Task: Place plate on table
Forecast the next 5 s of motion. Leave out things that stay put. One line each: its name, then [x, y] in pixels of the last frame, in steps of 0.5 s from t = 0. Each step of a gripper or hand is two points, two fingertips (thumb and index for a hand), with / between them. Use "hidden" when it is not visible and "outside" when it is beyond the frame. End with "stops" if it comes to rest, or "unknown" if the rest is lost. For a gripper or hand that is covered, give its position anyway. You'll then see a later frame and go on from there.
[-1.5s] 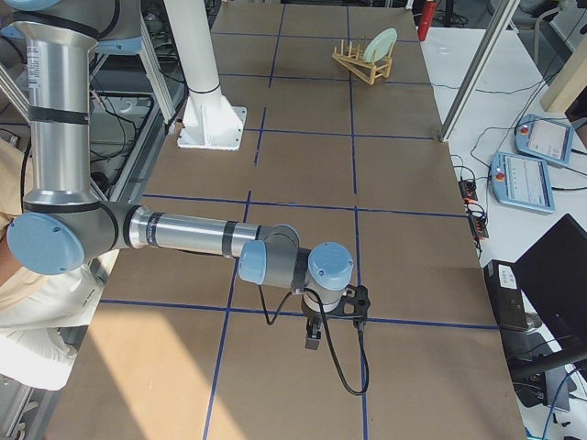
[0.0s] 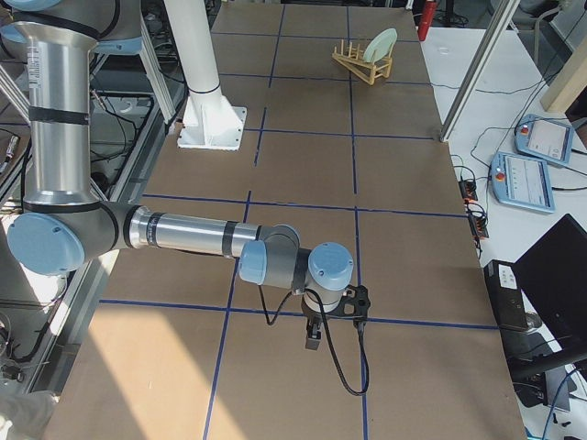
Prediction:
pale green plate: [380, 46] [380, 46] [380, 46] [380, 46] [380, 46] [387, 37] [394, 29] [381, 39] [352, 63] [323, 88] [312, 98]
right gripper: outside outside outside [383, 29]/[397, 21] [390, 31]/[394, 28] [397, 22]/[401, 19] [404, 12]/[409, 10] [391, 27]/[396, 25] [362, 61]/[366, 59] [333, 96]/[337, 94] [323, 107]/[325, 103]

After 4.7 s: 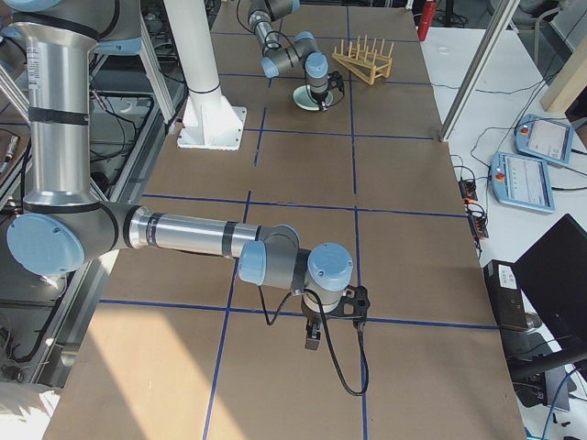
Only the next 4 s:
right gripper: [321, 110]/[325, 108] [324, 104]/[325, 100] [330, 94]/[328, 88] [348, 58]/[348, 52] outside outside outside outside outside
human hand: outside outside outside outside outside outside [12, 371]/[14, 379] [10, 356]/[13, 369] [7, 338]/[11, 357]

